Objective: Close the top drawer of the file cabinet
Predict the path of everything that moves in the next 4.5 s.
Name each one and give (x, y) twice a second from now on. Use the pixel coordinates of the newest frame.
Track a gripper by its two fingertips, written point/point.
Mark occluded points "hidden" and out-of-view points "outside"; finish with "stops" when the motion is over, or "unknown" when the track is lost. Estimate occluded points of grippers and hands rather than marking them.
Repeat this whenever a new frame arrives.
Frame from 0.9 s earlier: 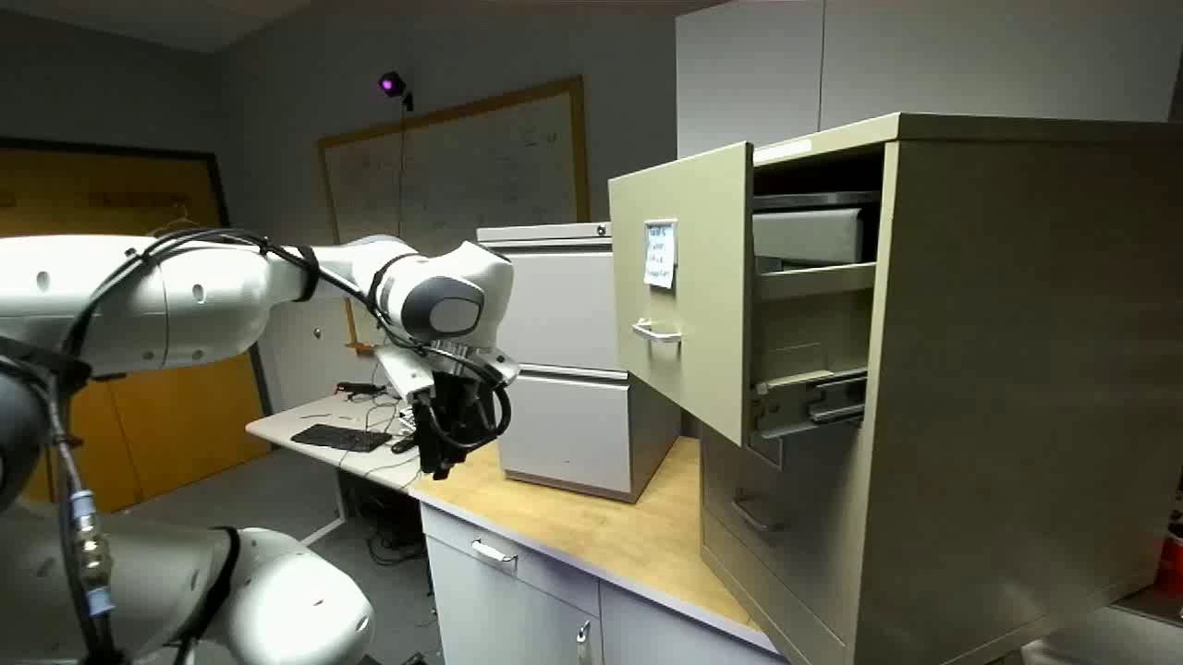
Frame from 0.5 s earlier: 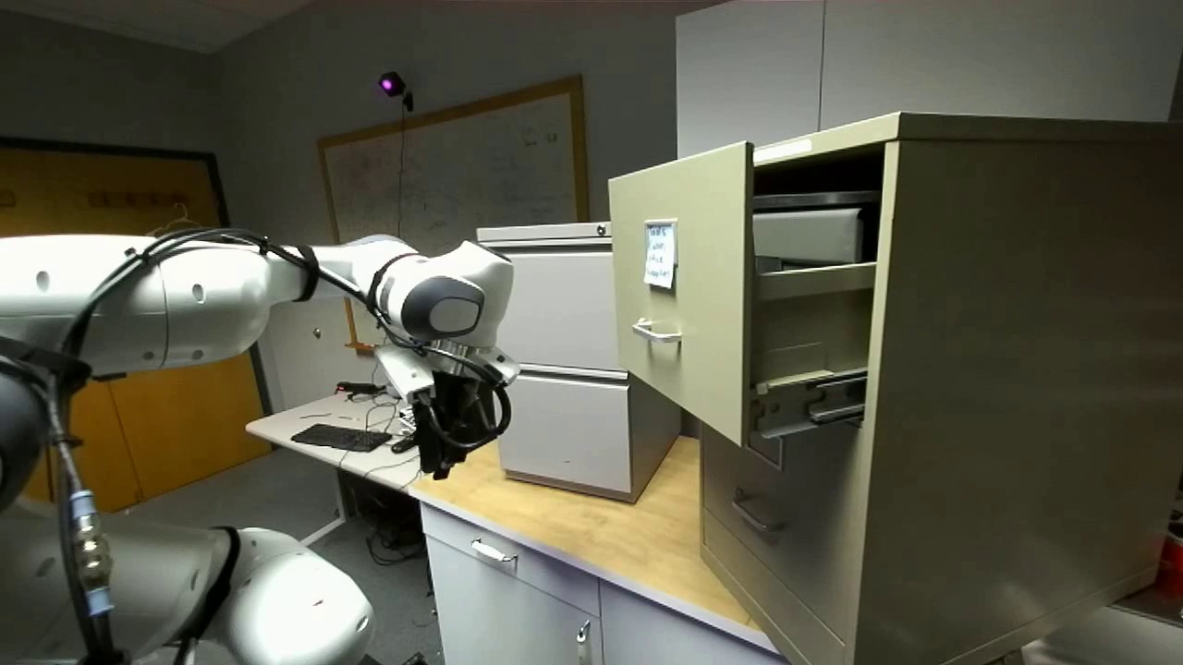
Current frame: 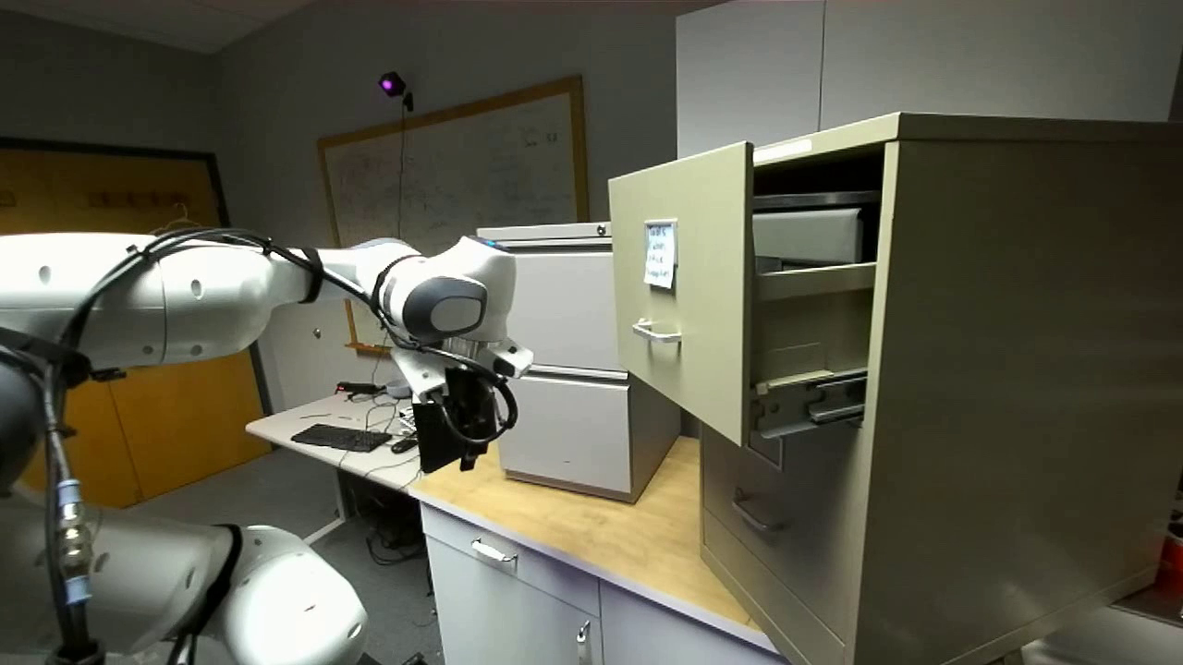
beige drawer with paper label: (736, 292) (736, 292) (736, 292) (739, 292) (748, 291) (769, 288) (789, 285) (801, 284) (810, 282) (821, 280)
gripper: (465, 469)/(448, 440) (528, 415)/(521, 405) (578, 349)/(578, 349) (629, 302)/(629, 302) (637, 299)/(637, 299) (661, 296)/(661, 296) (681, 294)/(681, 293) (694, 292)/(694, 292) (700, 291)/(700, 291) (711, 290)/(711, 290)

